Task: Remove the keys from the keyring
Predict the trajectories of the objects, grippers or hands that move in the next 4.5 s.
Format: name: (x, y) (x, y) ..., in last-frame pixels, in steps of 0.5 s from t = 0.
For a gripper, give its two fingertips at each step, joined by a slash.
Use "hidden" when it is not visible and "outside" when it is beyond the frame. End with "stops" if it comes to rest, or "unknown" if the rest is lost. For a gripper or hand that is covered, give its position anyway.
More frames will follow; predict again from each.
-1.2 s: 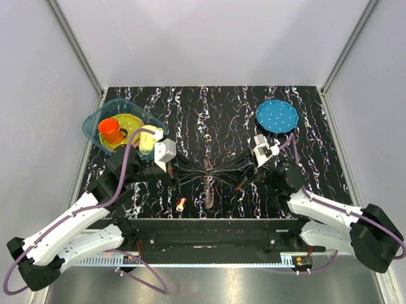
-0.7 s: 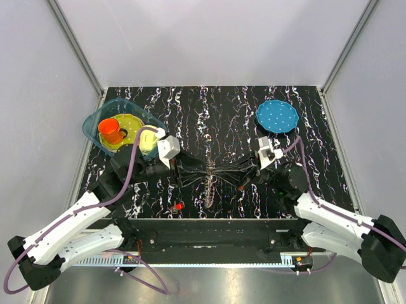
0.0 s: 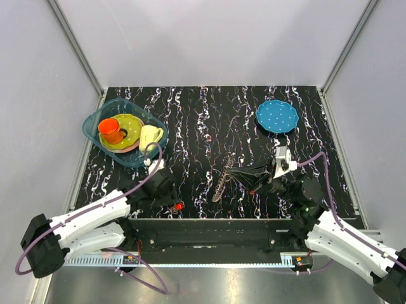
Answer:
metal disc with small keyrings: (223, 179) (227, 183) (227, 182) (227, 165) (232, 145) (237, 147) (239, 156) stops
red-headed key: (178, 207) (181, 207) (184, 207) hidden (190, 148) hidden hidden (189, 150) stops
robot's left gripper: (165, 199)/(177, 197) (169, 207)/(177, 205) (180, 207)/(180, 207) (180, 173)/(180, 173) (187, 142)/(187, 142) (186, 140)/(186, 140) (185, 144)/(191, 143) (172, 132)/(193, 132) (164, 148)/(181, 156) (162, 150)/(179, 158)
robot's right gripper: (228, 169)/(228, 169) (231, 171)/(231, 171) (231, 171)/(231, 171) (232, 154)/(232, 154) (240, 130)/(240, 130) (239, 128)/(239, 128) (233, 133)/(246, 134) (253, 136)/(271, 135) (264, 157)/(280, 156) (263, 160)/(279, 158)

